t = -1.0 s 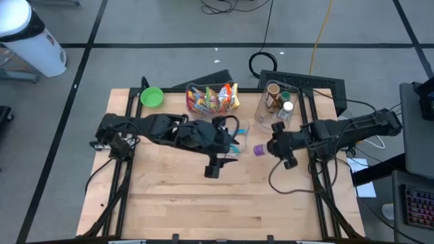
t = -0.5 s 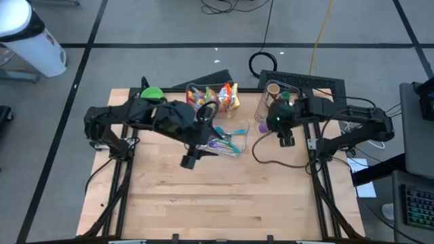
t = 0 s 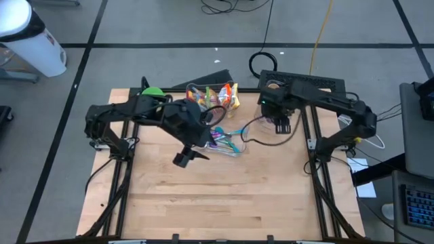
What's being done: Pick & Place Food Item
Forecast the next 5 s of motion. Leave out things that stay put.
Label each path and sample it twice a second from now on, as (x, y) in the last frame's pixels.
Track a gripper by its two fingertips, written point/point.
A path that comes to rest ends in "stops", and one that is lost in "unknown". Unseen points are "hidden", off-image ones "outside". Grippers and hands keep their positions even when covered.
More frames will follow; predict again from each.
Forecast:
robot's left gripper: (216, 145)/(209, 159) (215, 143)/(208, 156) (217, 141)/(210, 152) (217, 142)/(210, 153) (217, 142)/(210, 153) (217, 142)/(210, 153) (217, 141)/(210, 152) (207, 122)/(201, 134) (175, 113)/(172, 127) (162, 114)/(163, 126) (162, 113)/(164, 125)
robot's right gripper: (281, 120)/(281, 111) (287, 113)/(287, 105) (282, 117)/(282, 109) (275, 118)/(274, 111) (275, 121)/(275, 113) (277, 124)/(276, 115) (281, 121)/(280, 111) (279, 115)/(280, 104) (271, 103)/(273, 94) (270, 116)/(272, 109) (270, 121)/(271, 115)

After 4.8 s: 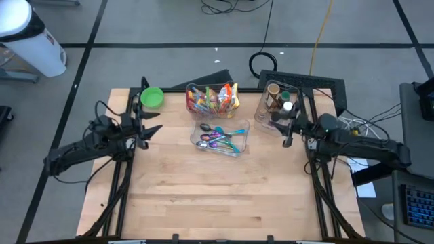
robot's right gripper: (270, 121)/(271, 115) (271, 122)/(273, 117) (275, 125)/(277, 119) (273, 127)/(275, 121) (271, 131)/(273, 125) stops

